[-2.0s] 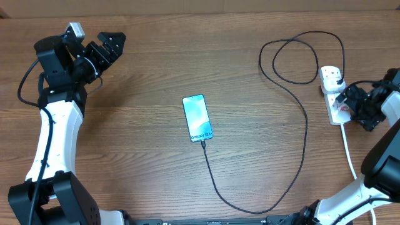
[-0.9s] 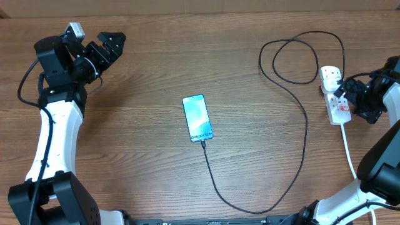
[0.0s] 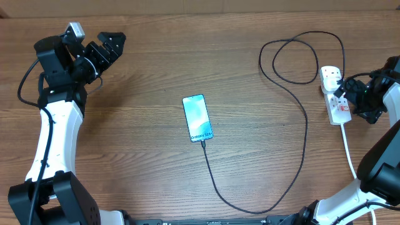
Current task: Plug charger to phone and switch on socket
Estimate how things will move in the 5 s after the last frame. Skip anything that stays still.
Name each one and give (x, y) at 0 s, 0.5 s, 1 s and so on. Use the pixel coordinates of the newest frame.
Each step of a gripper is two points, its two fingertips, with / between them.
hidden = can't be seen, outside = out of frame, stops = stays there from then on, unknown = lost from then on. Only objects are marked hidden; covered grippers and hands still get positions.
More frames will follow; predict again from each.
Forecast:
robot's left gripper: (108, 53)/(123, 36) (108, 53)/(123, 36) (108, 53)/(123, 36) (110, 58)/(124, 40) (100, 81)/(120, 61) (117, 121)/(136, 102) (119, 143)/(138, 125) (122, 151)/(141, 135) (126, 157)/(146, 143) (123, 144)/(146, 137) (120, 132)/(150, 134)

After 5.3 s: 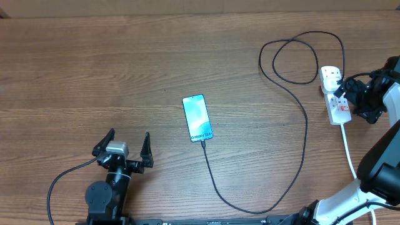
robot's right gripper: (335, 94)/(359, 112) (335, 94)/(359, 112) (335, 94)/(359, 112) (335, 94)/(359, 112) (337, 93)/(360, 111) (374, 64)/outside (357, 60)/(392, 77) (314, 79)/(348, 88) (282, 118)/(311, 122) (276, 125)/(303, 128) (275, 144)/(303, 147)

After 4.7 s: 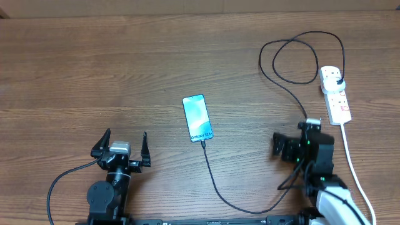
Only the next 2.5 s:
robot's right gripper: (275, 137)/(303, 140) (276, 144)/(304, 146) (284, 128)/(314, 128) (288, 126)/(321, 124) stops

